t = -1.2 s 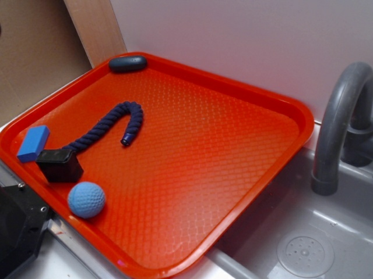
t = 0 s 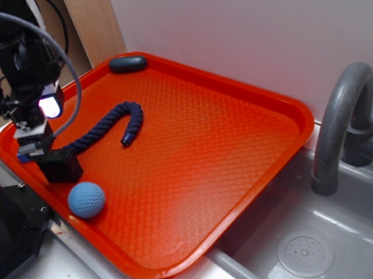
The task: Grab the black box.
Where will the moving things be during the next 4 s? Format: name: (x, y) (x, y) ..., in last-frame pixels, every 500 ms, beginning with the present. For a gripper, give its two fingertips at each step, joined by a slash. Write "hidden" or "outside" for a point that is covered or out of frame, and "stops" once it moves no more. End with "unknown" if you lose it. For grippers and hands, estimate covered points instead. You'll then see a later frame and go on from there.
black box: (59, 166) (59, 166) (59, 166) (59, 166) (56, 157) (52, 146) (48, 136) (57, 111) (69, 91)
robot's right gripper: (60, 108)/(50, 139) (60, 115)/(49, 145) (60, 118)/(47, 150) (63, 125)/(45, 161) (78, 142)/(59, 174) (86, 157)/(73, 182) (74, 147)/(62, 169) (82, 92)/(81, 109) (91, 79)/(100, 90)

